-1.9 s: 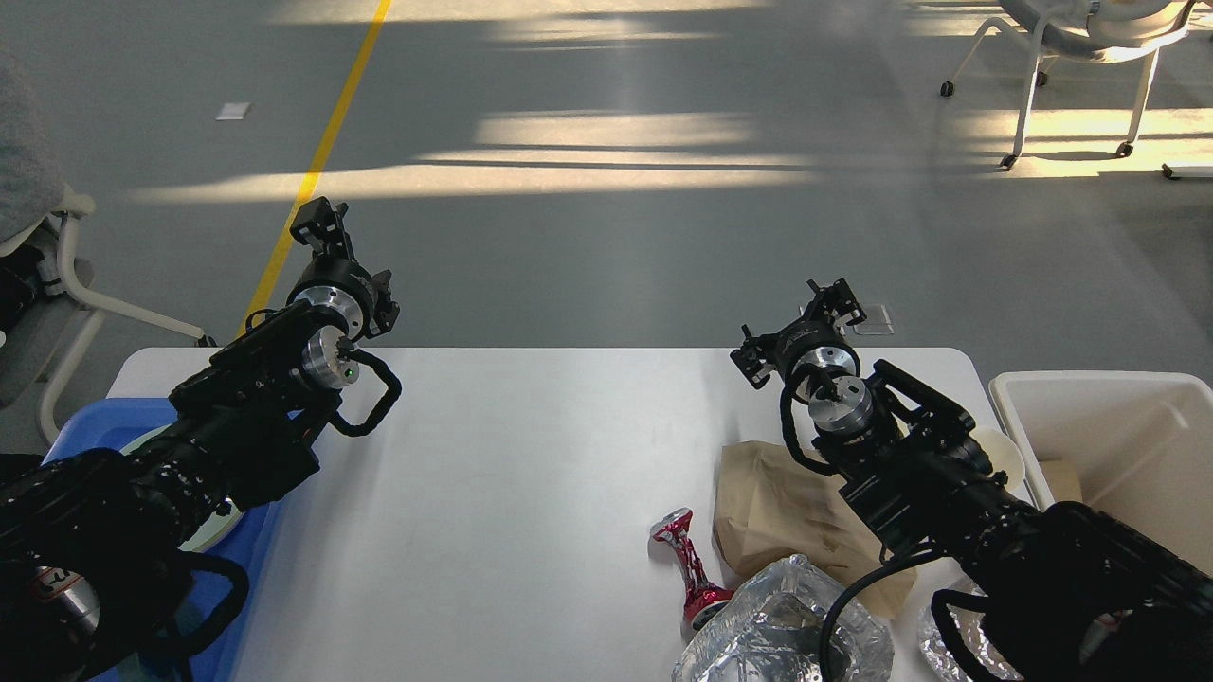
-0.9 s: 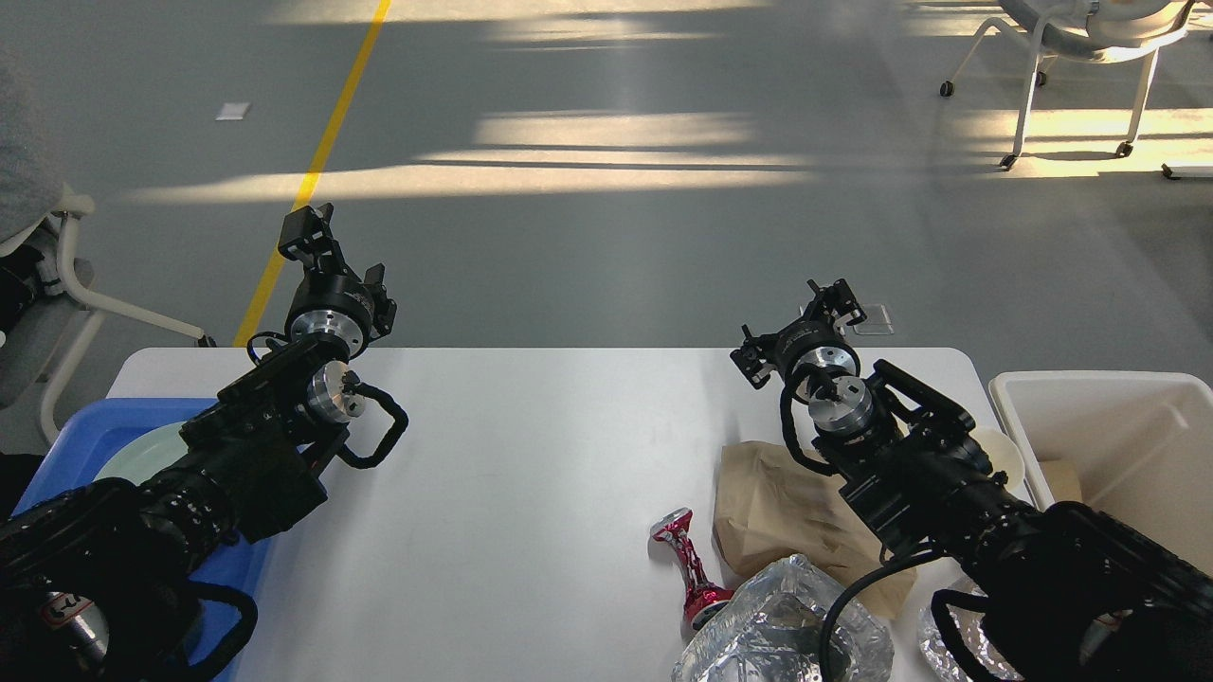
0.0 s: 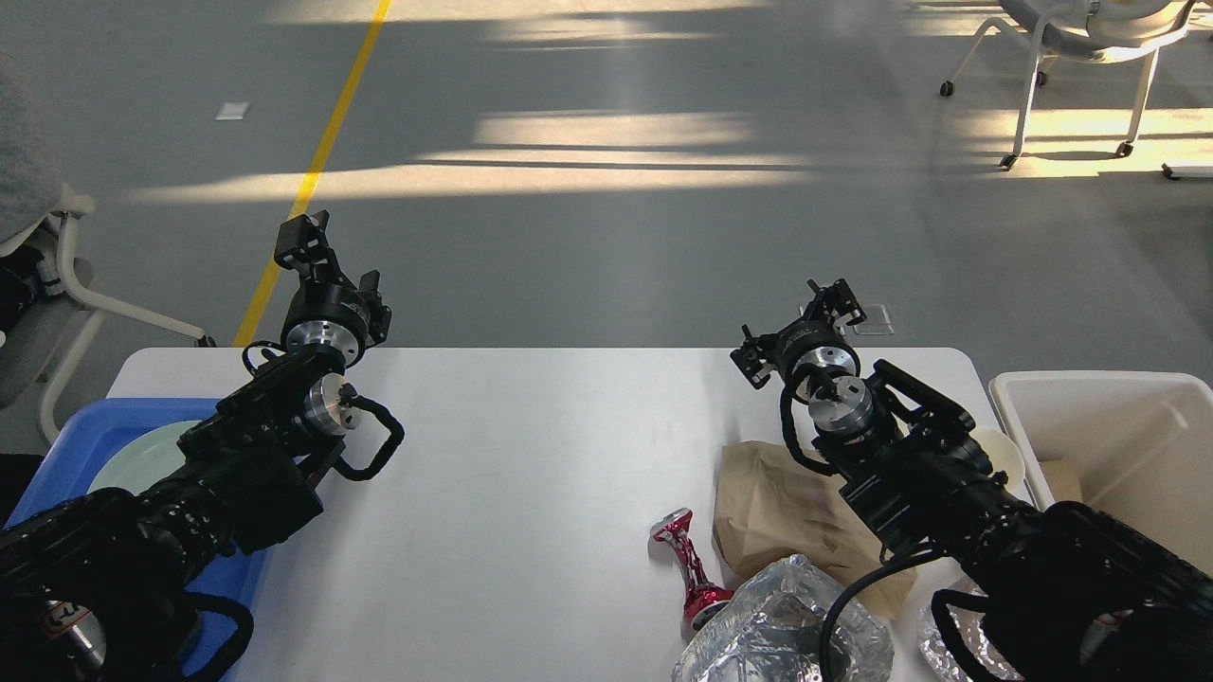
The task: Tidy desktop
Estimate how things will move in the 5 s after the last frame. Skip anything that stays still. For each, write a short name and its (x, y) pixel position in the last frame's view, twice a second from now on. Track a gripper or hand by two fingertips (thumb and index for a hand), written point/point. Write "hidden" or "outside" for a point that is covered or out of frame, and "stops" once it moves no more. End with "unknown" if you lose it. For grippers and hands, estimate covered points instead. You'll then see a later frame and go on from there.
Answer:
robot's right gripper: (807, 284)/(748, 326) (807, 284)/(748, 326) (807, 284)/(748, 326) (793, 287)/(740, 335) (809, 256)/(755, 306) (953, 138)/(888, 194) (878, 71)/(865, 152) outside/(892, 6) (818, 30)/(901, 79) (817, 136)/(913, 160) (851, 184)/(946, 205)

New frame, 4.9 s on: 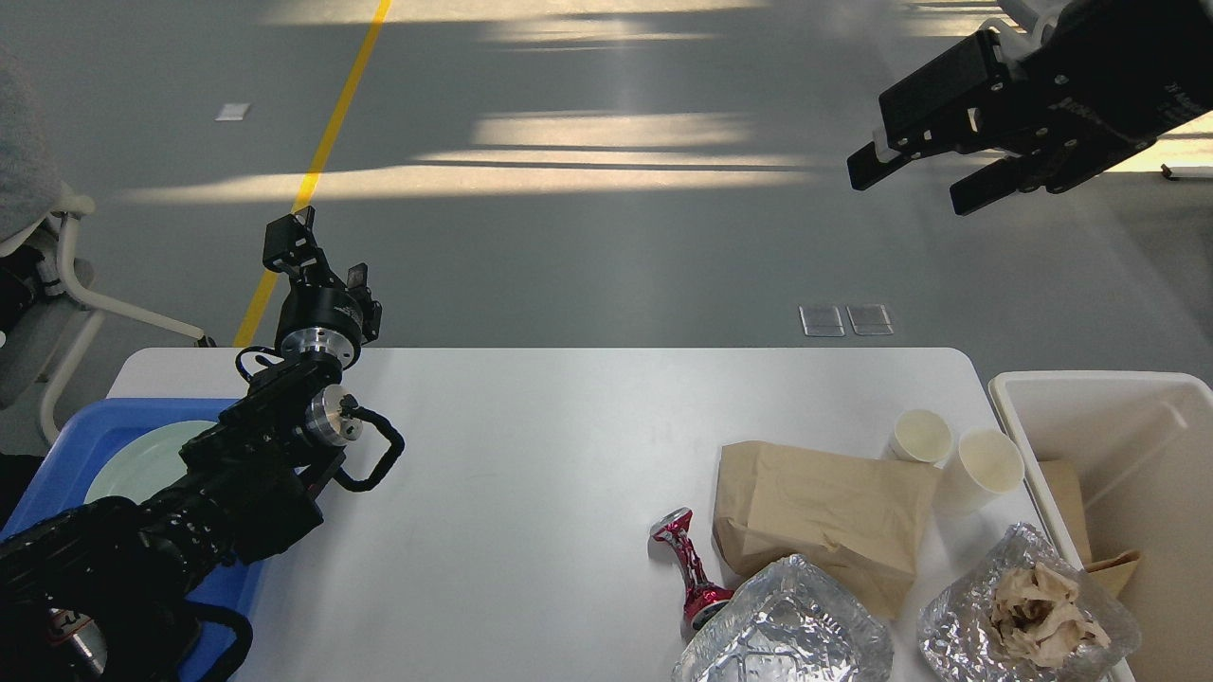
robot's right gripper: (846, 187)/(942, 206) (875, 165)/(966, 194) (875, 161)/(966, 191) (870, 117)/(961, 151) (928, 43)/(1010, 95) (907, 186)/(981, 230) (898, 382)/(977, 388) (937, 478)/(1010, 464) (932, 481)/(989, 468) (942, 473)/(972, 466) (964, 480)/(964, 480)

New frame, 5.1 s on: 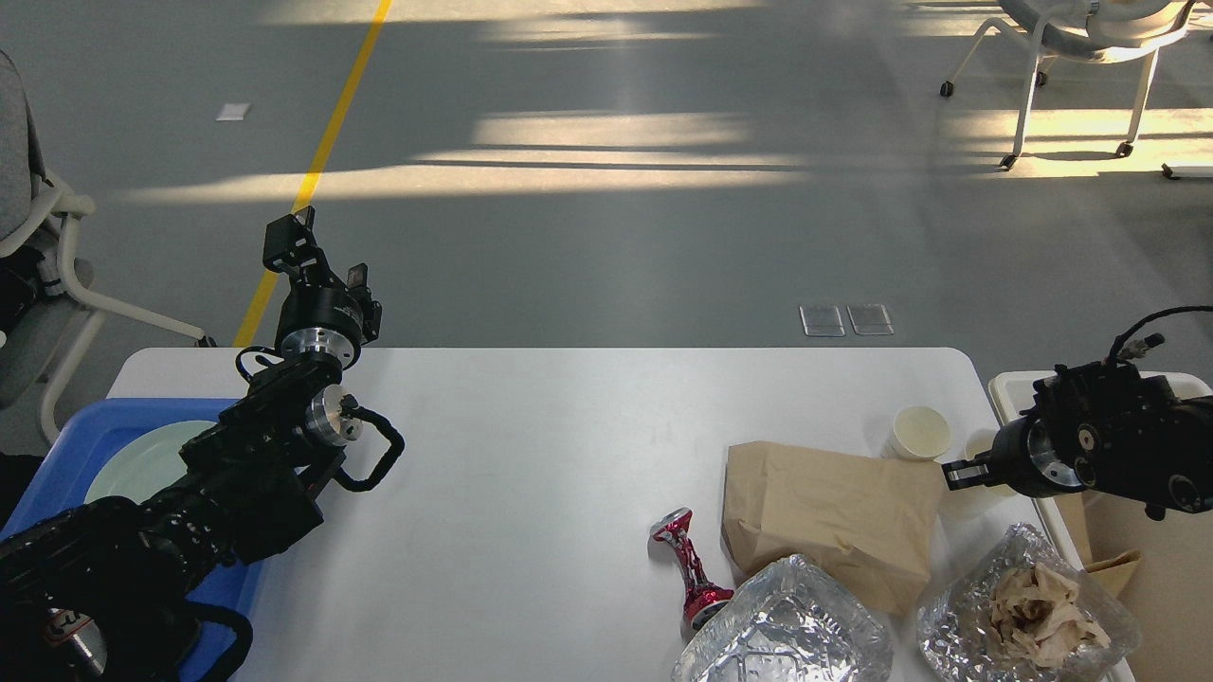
large white paper cup: (982, 472) (989, 410) (1014, 186) (1001, 86) (1049, 197) (1145, 375) hidden hidden hidden hidden hidden
robot's right gripper: (965, 480)/(965, 480) (977, 413)/(977, 413) (1006, 218)/(1006, 218) outside (1028, 207)/(1028, 207) (1120, 361)/(1158, 366) (1098, 363)/(1187, 375) (1039, 188)/(1123, 207) outside (837, 118)/(918, 142) (835, 347)/(905, 346)

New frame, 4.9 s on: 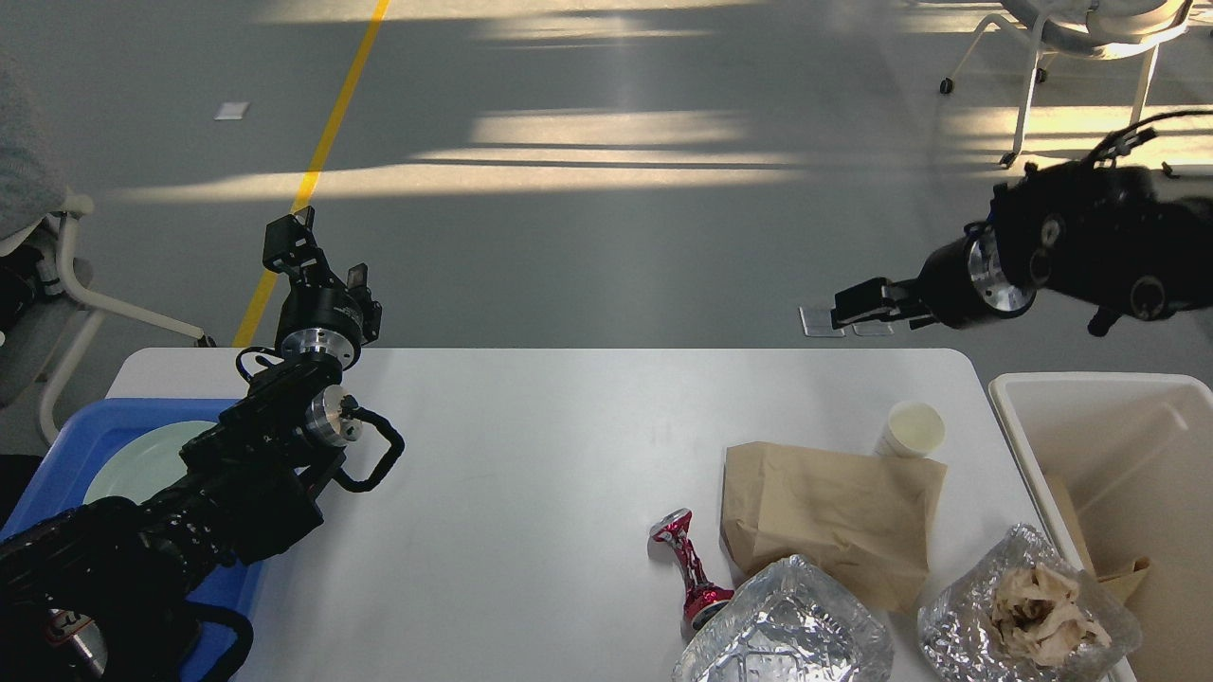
small white paper cup: (910, 434) (910, 434) (910, 434) (910, 434) (906, 422) (989, 200) hidden (1052, 212) (1017, 296) (995, 350) hidden
robot's right gripper: (837, 322)/(908, 321) (832, 401)/(901, 397) (870, 429)/(931, 424) (890, 443)/(896, 442) (886, 429)/(886, 429) (960, 196)/(965, 197) outside (1025, 177)/(1032, 179) (1129, 350)/(1149, 352) (1101, 384)/(1144, 390) (1054, 357)/(1125, 370)

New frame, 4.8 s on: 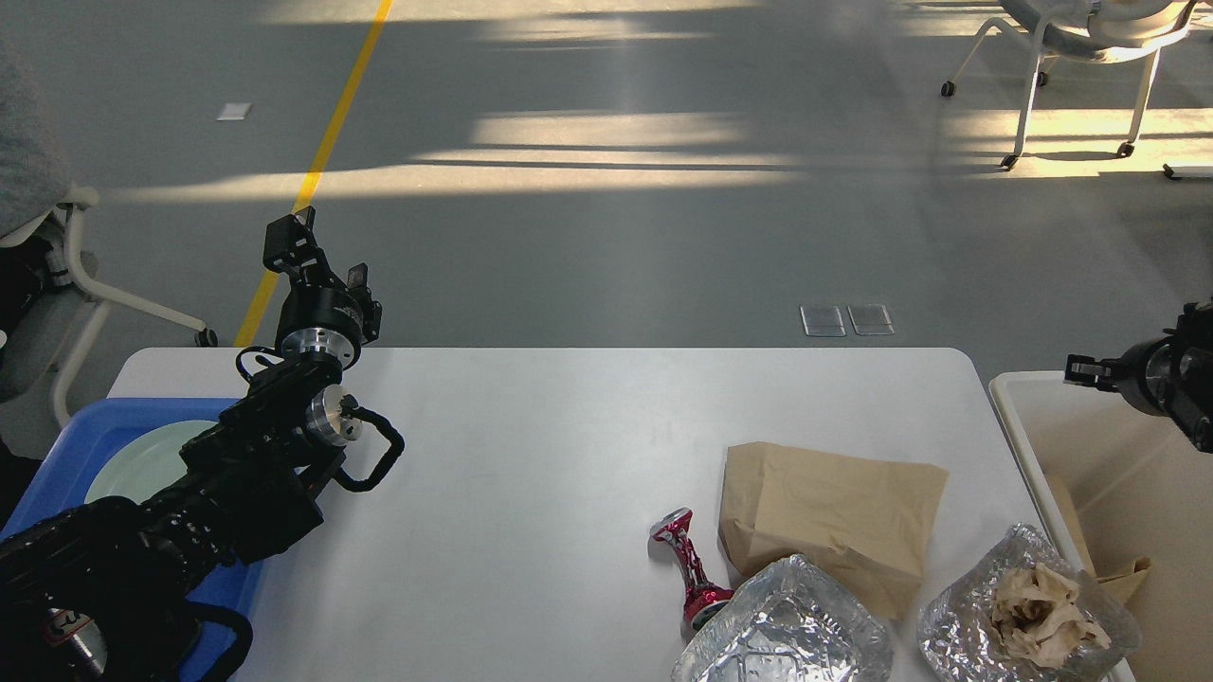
foil tray with crumpled brown paper: (1027, 612) (1027, 612) (1027, 612) (1027, 612) (1027, 612) (1027, 612) (1027, 612) (1027, 612) (1027, 612) (1017, 605) (1000, 595)
hand on the left: outside outside outside outside (51, 349)/(42, 360) (107, 333)/(98, 342) (275, 327)/(269, 336) (448, 333)/(441, 344) (521, 340)/(510, 351) (572, 341)/(561, 352) (611, 341)/(599, 352)
hand on the right: outside outside (2, 231)/(2, 248) (3, 239)/(1, 256) (57, 268)/(54, 282) (286, 305)/(291, 318) (532, 332)/(544, 344) (673, 347)/(688, 358) outside outside (866, 337)/(877, 349)
robot's right gripper: (1082, 377)/(1145, 386) (1032, 275)/(1106, 295) (951, 60)/(1029, 92) outside (948, 247)/(1018, 262) (990, 454)/(1060, 457) (1034, 529)/(1103, 523) (1026, 547)/(1082, 542) (1020, 550)/(1053, 546) (1030, 551)/(1037, 550) (1032, 525)/(1032, 525)

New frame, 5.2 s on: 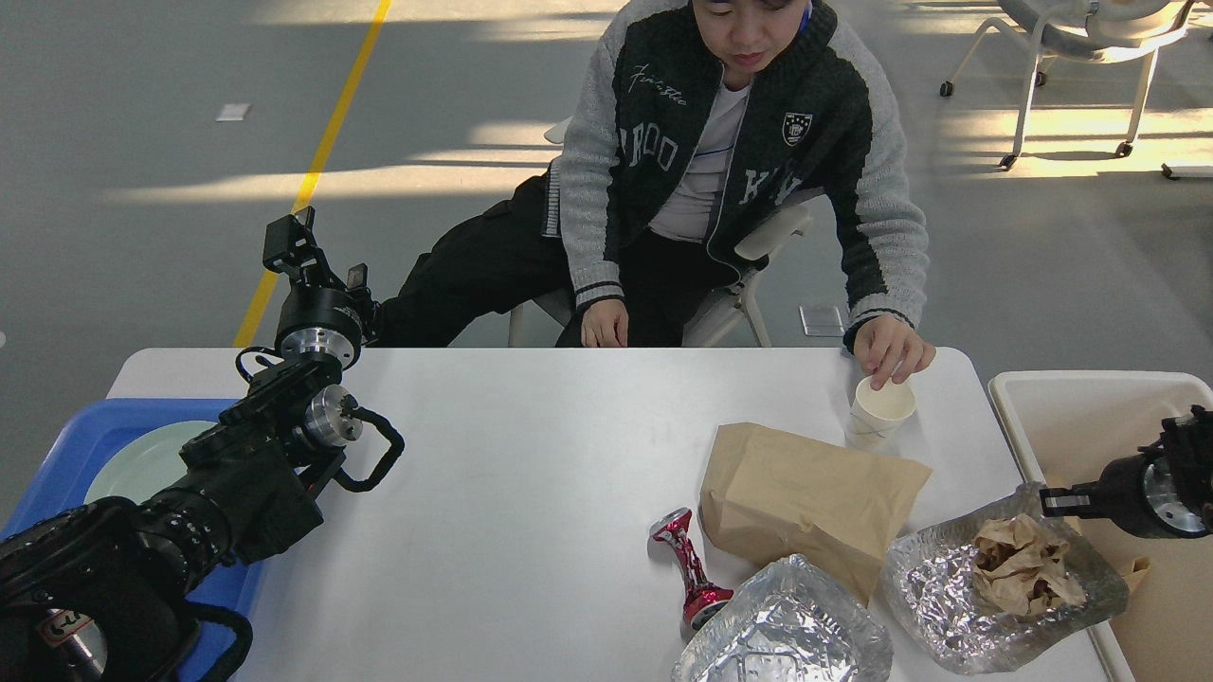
foil tray with crumpled brown paper: (1004, 580) (1029, 578) (1024, 545) (1005, 501) (1029, 511) stops
hand on the left: (624, 339)/(612, 350) (616, 290)/(618, 337) (498, 254)/(493, 276) (404, 217)/(394, 232) (308, 199)/(293, 213) (204, 204)/(193, 220) (93, 239)/(89, 256) outside outside outside outside
hand on the right: (862, 366)/(876, 385) (602, 290)/(591, 319) (496, 259)/(488, 276) (400, 230)/(398, 243) (318, 207)/(314, 218) (206, 212)/(199, 225) (99, 227)/(93, 241) outside outside outside outside
robot's right gripper: (1047, 510)/(1047, 510) (1088, 504)/(1090, 504) (1107, 481)/(1112, 480) (1100, 449)/(1107, 448) (1098, 446)/(1110, 445) (1064, 488)/(1119, 484) (1026, 443)/(1085, 433) (984, 174)/(1043, 203) outside/(1008, 21) outside/(990, 39) (931, 140)/(998, 194)

